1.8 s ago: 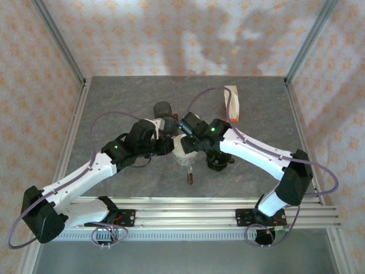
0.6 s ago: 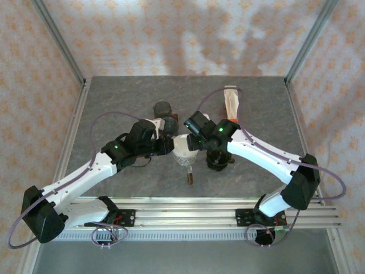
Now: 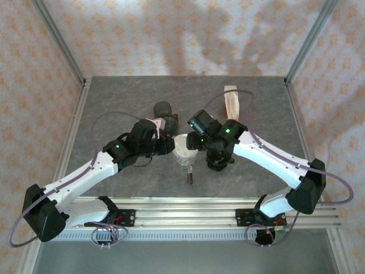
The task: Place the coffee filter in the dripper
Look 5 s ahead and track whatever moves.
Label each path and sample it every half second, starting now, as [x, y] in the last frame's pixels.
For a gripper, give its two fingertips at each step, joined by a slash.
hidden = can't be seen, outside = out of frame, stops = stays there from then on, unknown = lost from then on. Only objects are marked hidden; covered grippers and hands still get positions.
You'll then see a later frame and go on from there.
robot's right gripper: [191, 143]/[204, 143] [192, 144]/[201, 144] [197, 143]/[199, 143] [198, 143]/[198, 143] [195, 143]/[201, 142] [193, 143]/[205, 143] [195, 146]/[202, 147] [197, 145]/[198, 145] [191, 145]/[203, 146] [188, 147]/[203, 147] [185, 151]/[200, 150]

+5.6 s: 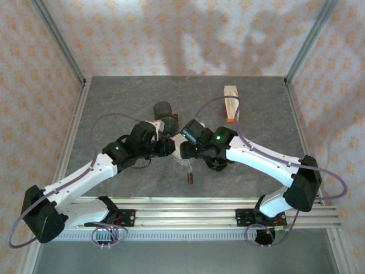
orange glass carafe: hidden hidden hidden [145, 138] [145, 138] [146, 138] [146, 139] [144, 147] [141, 155] [140, 159] [140, 160]
robot's left gripper: [169, 146]/[174, 145] [167, 147]/[176, 146] [164, 144]/[177, 142] [144, 138]/[155, 134] [137, 141]/[143, 137] [133, 138]/[138, 135] [134, 139]/[134, 139] [126, 148]/[126, 148] [126, 158]/[126, 158] stops
robot's right gripper: [186, 152]/[201, 150] [188, 142]/[205, 141] [200, 137]/[217, 136] [211, 142]/[228, 142] [211, 164]/[226, 163] [211, 169]/[225, 168] [210, 169]/[224, 168] [196, 177]/[209, 172] [191, 177]/[203, 171] [188, 177]/[200, 169] [186, 169]/[197, 161]

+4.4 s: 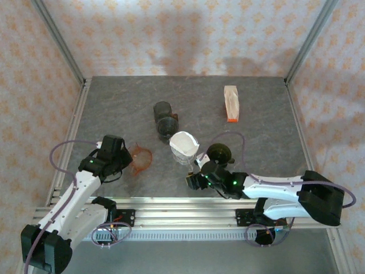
white paper coffee filter: [184, 144] [183, 141] [182, 140] [181, 131] [179, 123] [178, 115] [179, 110] [180, 104] stops
clear glass dripper with wooden handle: [185, 156] [184, 153] [184, 151] [182, 143] [180, 134] [179, 126] [180, 121] [181, 116] stops
orange glass carafe: [140, 158] [140, 160] [140, 160] [140, 161] [141, 162] [142, 164] [146, 165] [150, 167] [170, 168] [188, 166] [188, 167]
smoky grey dripper: [167, 128] [167, 128] [167, 128] [163, 128] [160, 127] [158, 127] stops
robot's left gripper: [126, 158]/[126, 158] [126, 160]/[126, 160] [126, 160]/[126, 160] [127, 161]/[127, 161] [127, 161]/[127, 161] [127, 163]/[127, 163] [130, 163]/[130, 163] [137, 164]/[137, 164] [158, 162]/[158, 162] [177, 158]/[178, 158] [178, 160]/[180, 160]
robot's right gripper: [189, 177]/[200, 170] [187, 170]/[198, 163] [186, 167]/[197, 160] [184, 163]/[196, 157] [181, 155]/[193, 149] [178, 143]/[190, 139] [179, 134]/[191, 131] [182, 144]/[193, 140] [197, 137]/[210, 137] [221, 145]/[236, 147] [225, 149]/[237, 151]

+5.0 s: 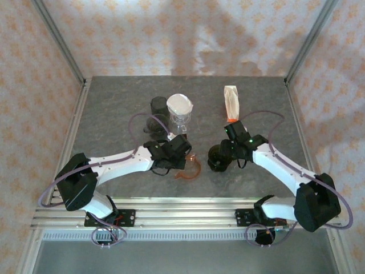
dark green dripper: [220, 158] [215, 155] [205, 156] [195, 156] [187, 157] [187, 157] [187, 158] [187, 158] stops
robot's left gripper: [178, 160]/[180, 161] [172, 156]/[185, 158] [139, 143]/[160, 142] [130, 157]/[151, 155] [130, 158]/[151, 156] [130, 158]/[151, 156] [130, 158]/[151, 156] [131, 159]/[152, 157] [131, 159]/[153, 158] [135, 159]/[155, 158] [152, 161]/[166, 162]
robot's right gripper: [225, 149]/[237, 151] [224, 152]/[227, 153] [224, 149]/[224, 149] [203, 148]/[203, 148] [197, 152]/[197, 152] [197, 152]/[197, 152] [193, 150]/[208, 150] [210, 137]/[217, 138] [202, 148]/[209, 148] [201, 144]/[212, 144] [209, 141]/[222, 141]

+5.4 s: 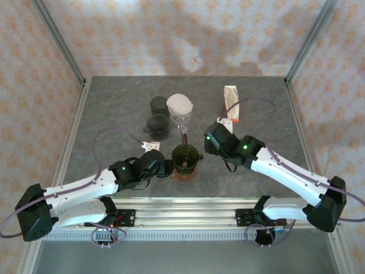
white paper coffee filter: hidden hidden hidden hidden hidden hidden [231, 111] [209, 136] [199, 153] [193, 153] [187, 154]
robot's left gripper: [156, 162]/[170, 163] [145, 157]/[165, 156] [141, 156]/[161, 155] [140, 157]/[160, 156] [139, 157]/[160, 155] [140, 158]/[160, 157] [141, 158]/[161, 157] [142, 157]/[162, 156] [143, 158]/[163, 157] [145, 156]/[164, 156] [148, 156]/[167, 155]
robot's right gripper: [210, 141]/[223, 142] [218, 131]/[233, 133] [231, 104]/[237, 105] [230, 95]/[236, 96] [231, 98]/[233, 98] [233, 95]/[233, 95] [240, 100]/[240, 100] [209, 138]/[209, 138] [197, 147]/[197, 146] [183, 150]/[183, 150] [178, 152]/[188, 149]

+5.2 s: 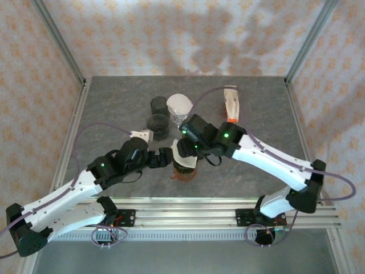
robot's left gripper: [152, 153]/[171, 152] [160, 151]/[176, 151] [159, 151]/[175, 151] [156, 152]/[172, 151] [155, 152]/[173, 152] [156, 155]/[172, 155] [155, 155]/[172, 154] [150, 153]/[167, 151] [156, 155]/[174, 153] stops
robot's right gripper: [182, 148]/[195, 145] [191, 149]/[201, 146] [191, 150]/[201, 147] [188, 152]/[202, 148] [187, 155]/[200, 150] [187, 155]/[200, 150] [186, 155]/[199, 150] [186, 157]/[199, 152] stops

